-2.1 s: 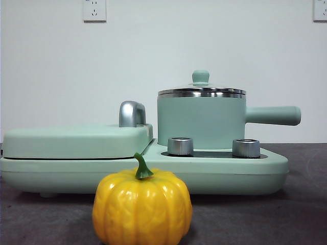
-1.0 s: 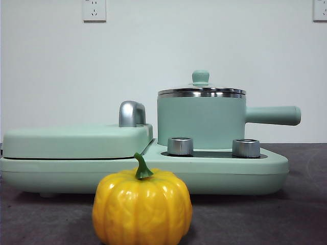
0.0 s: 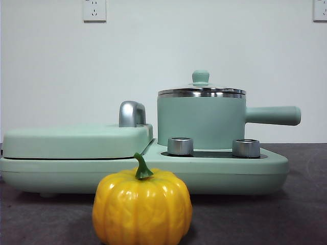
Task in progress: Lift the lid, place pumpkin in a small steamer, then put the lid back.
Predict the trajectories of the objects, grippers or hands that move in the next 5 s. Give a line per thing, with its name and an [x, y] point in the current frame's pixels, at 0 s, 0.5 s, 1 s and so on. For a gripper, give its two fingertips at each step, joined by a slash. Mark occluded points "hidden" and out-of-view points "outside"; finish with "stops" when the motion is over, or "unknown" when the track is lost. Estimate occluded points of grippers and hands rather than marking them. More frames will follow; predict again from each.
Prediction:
left gripper: outside outside outside [20, 2]/[18, 3] [46, 23]/[44, 25] [70, 35]/[66, 38] [85, 35]/[77, 39] [111, 31]/[97, 35] [169, 35]/[153, 41] [204, 56]/[187, 61] [211, 71]/[195, 74]
right gripper: outside outside outside [298, 1]/[301, 2] [282, 19]/[285, 22] [262, 32]/[268, 35] [249, 35]/[259, 39] [247, 34]/[260, 38] [244, 28]/[258, 33] stops

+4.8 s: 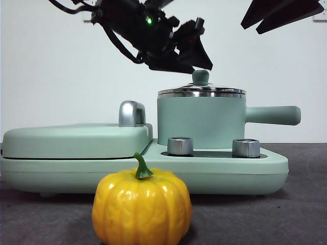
glass lid with green knob: [202, 86] [202, 85] [201, 82] [160, 52] [100, 28] [52, 30] [35, 22] stops
small yellow pumpkin: [142, 205] [142, 205] [142, 205] [142, 205] [142, 205] [142, 205] [142, 205] [142, 205] [141, 205] [179, 180] [277, 58]
left gripper: [212, 68]/[194, 72] [211, 75]/[198, 79] [209, 73]/[198, 76] [169, 38]/[159, 42] [113, 11]/[104, 16] [68, 13]/[59, 18] [48, 5]/[39, 10] stops
right gripper: [243, 27]/[258, 32] [243, 27]/[258, 32] [243, 27]/[258, 32] [242, 27]/[257, 32] [234, 27]/[248, 35] [202, 38]/[214, 49] [155, 101]/[169, 106] [135, 188]/[149, 178] [133, 222]/[146, 200] [172, 181]/[185, 169] [263, 46]/[312, 45]

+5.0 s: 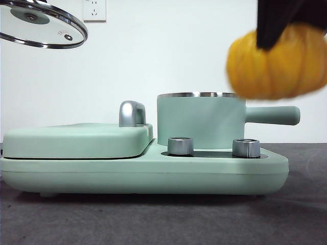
glass lid with green knob: [35, 22] [35, 22] [35, 22] [35, 22] [35, 22] [35, 22] [35, 22] [36, 21] [58, 18] [116, 31] [166, 45]
small yellow pumpkin: [277, 60] [261, 21] [215, 57] [201, 88] [193, 106] hidden hidden hidden hidden hidden hidden
left gripper: [48, 5]/[39, 10] [48, 5]/[39, 10] [48, 5]/[39, 10] [48, 5]/[39, 10] [49, 5]/[39, 10] [49, 5]/[39, 10] [49, 5]/[39, 10] [49, 4]/[40, 9] outside [129, 16]/[119, 21] [173, 31]/[163, 35]
right gripper: [264, 48]/[313, 47] [243, 8]/[290, 12] [198, 53]/[236, 52] [185, 84]/[218, 85] [178, 107]/[208, 108] [173, 110]/[205, 113] [178, 58]/[206, 67] [199, 14]/[223, 25] [250, 0]/[278, 2] outside outside

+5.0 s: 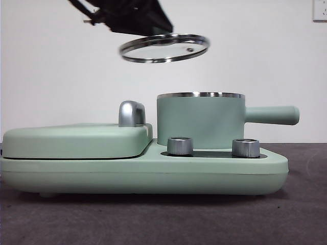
glass lid with green knob: [165, 44] [191, 61] [197, 72] [200, 80] [201, 84] stops
left gripper: [172, 30]/[162, 35] [199, 48]/[188, 53] [205, 60]/[194, 64] [209, 69]/[198, 73] [210, 74]/[199, 77] [210, 78]/[199, 80] [210, 77]/[198, 80] [214, 69]/[193, 74] [161, 38]/[139, 54] [94, 35]/[69, 52] [49, 26]/[29, 41]
right gripper: outside outside outside outside outside outside outside outside [297, 4]/[322, 13] [245, 19]/[268, 29] [216, 33]/[232, 40]

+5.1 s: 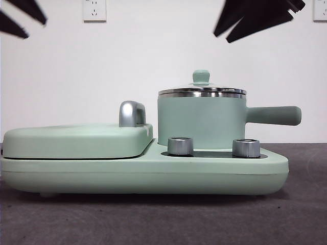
left gripper: [45, 23]/[28, 37] [37, 21]/[34, 26] [10, 18]/[7, 22] outside outside outside outside outside outside outside outside
right gripper: [215, 35]/[228, 41] [218, 34]/[222, 37] [218, 34]/[222, 37] [218, 34]/[222, 37] [218, 34]/[222, 37] [219, 33]/[223, 37] [241, 10]/[244, 13] [279, 24]/[282, 28] outside outside outside

